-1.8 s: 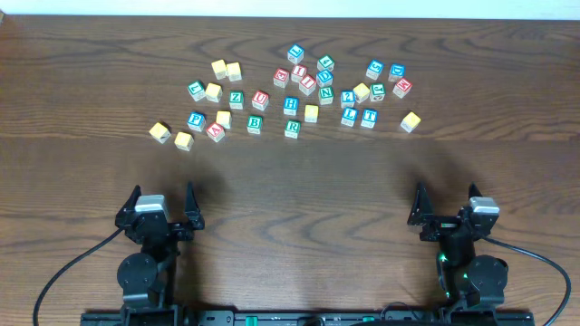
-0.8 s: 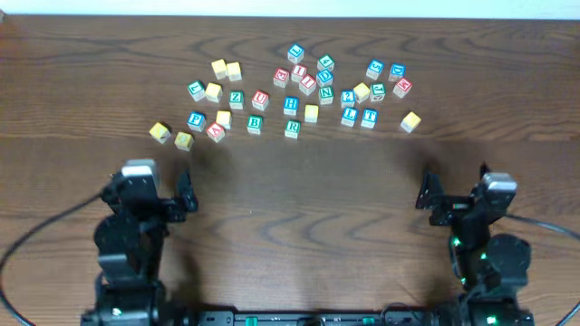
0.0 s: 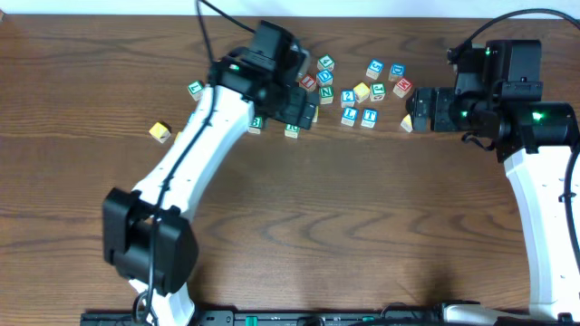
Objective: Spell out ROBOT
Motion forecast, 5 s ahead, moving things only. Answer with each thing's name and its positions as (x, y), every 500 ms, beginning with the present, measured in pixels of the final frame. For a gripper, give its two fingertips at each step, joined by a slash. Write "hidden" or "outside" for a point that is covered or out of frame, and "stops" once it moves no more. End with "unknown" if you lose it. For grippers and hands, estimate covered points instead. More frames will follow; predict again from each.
green R block: (292, 129) (291, 130) (286, 134) (276, 144) (255, 166) (255, 164) (255, 164) (255, 164) (255, 164) hidden hidden
robot's left gripper: (283, 102)/(320, 115) (289, 113)/(310, 115) (292, 127)/(303, 128) (273, 154)/(284, 156) (256, 165)/(267, 165) (250, 155)/(269, 156) (178, 128)/(198, 128) (180, 134)/(199, 135) (183, 138)/(198, 138) (186, 119)/(197, 118) (294, 158)/(305, 161)

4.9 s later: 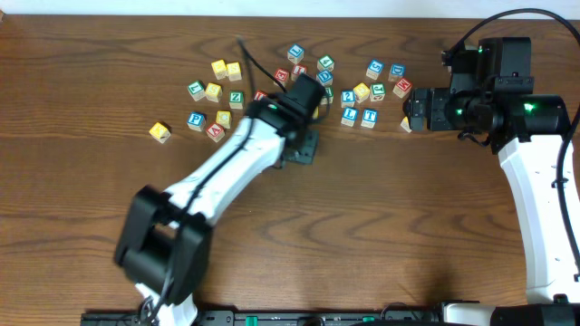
green B block: hidden hidden hidden hidden (255, 125) (255, 125) hidden (304, 159) hidden (293, 164) (293, 164)
robot's left gripper: (295, 146)/(306, 149) (278, 161)/(289, 161) (269, 165)/(288, 165) (252, 115)/(274, 115) (235, 116)/(261, 117) (252, 124)/(267, 125) (262, 122)/(273, 123) (299, 161)/(309, 161) (291, 167)/(308, 167) (275, 123)/(297, 122) (156, 113)/(180, 103)
robot's right gripper: (408, 107)/(454, 107) (408, 109)/(454, 109) (408, 110)/(454, 110) (404, 107)/(449, 107) (380, 114)/(424, 116) (380, 115)/(424, 117) (380, 115)/(424, 117) (390, 119)/(434, 123) (391, 118)/(435, 122) (381, 110)/(425, 114) (298, 92)/(329, 94)

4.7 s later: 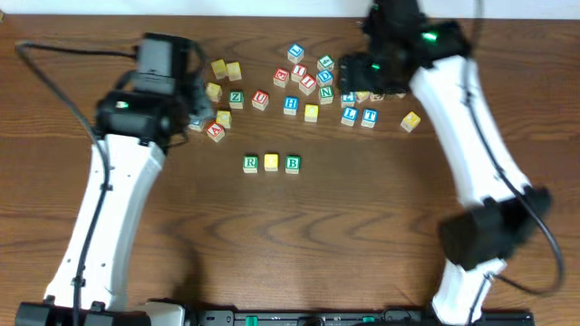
yellow O block: (311, 113) (311, 113) (312, 116) (320, 133) (320, 150) (312, 160) stops
robot's left gripper: (182, 106)/(206, 98) (156, 114)/(180, 104) stops
robot's right gripper: (338, 83)/(377, 83) (297, 105)/(321, 107) (300, 107)/(318, 109) (315, 112)/(324, 113) (313, 147)/(322, 147) (304, 154)/(314, 154) (303, 142)/(325, 141) (359, 100)/(381, 104) (365, 114)/(379, 116) (368, 116)/(380, 118) (365, 121)/(379, 123)

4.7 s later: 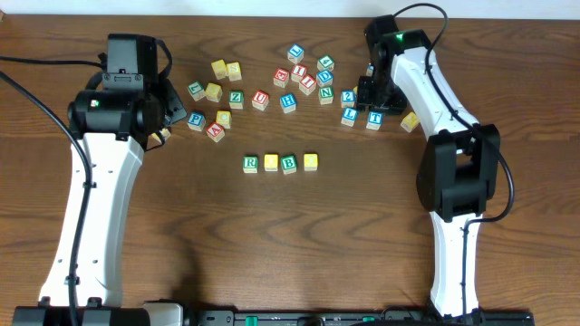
green R block: (250, 164) (250, 164) (250, 164) (250, 164) (250, 164) (250, 164) (250, 164) (252, 164) (264, 165) (266, 162) (266, 159)
blue T block: (374, 120) (360, 133) (346, 145) (333, 158) (333, 158) (333, 158) (333, 158) (331, 158) (323, 159) stops
robot's left gripper: (156, 113)/(180, 102) (156, 113)/(180, 102) (156, 112)/(180, 102) (156, 112)/(180, 102) (163, 133)/(179, 126) (212, 160)/(213, 160) (235, 166)/(236, 166) (252, 167)/(254, 167) (261, 169)/(262, 169) (265, 162)/(266, 162) (251, 160)/(253, 160)
robot's right gripper: (363, 110)/(384, 113) (366, 120)/(377, 122) (331, 146)/(339, 146) (324, 160)/(339, 160) (352, 127)/(360, 126) (364, 151)/(364, 151) (348, 154)/(348, 154) (343, 156)/(343, 156) (331, 157)/(331, 157) (328, 159)/(328, 159) (346, 146)/(346, 146)

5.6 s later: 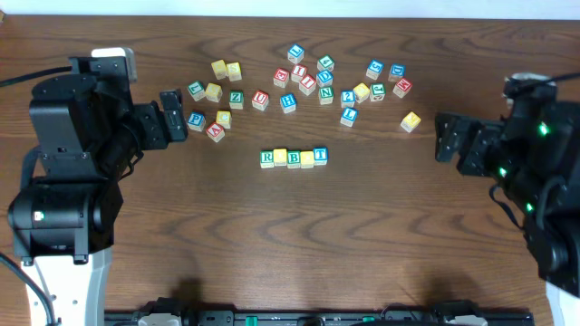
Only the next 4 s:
robot's left gripper: (130, 91)/(189, 94) (132, 91)/(190, 93) (132, 91)/(190, 93) (133, 109)/(190, 110) (151, 164)/(202, 167) (157, 183)/(205, 187) stops
robot's right gripper: (444, 118)/(501, 126) (448, 152)/(501, 158) (416, 185)/(461, 185) stops

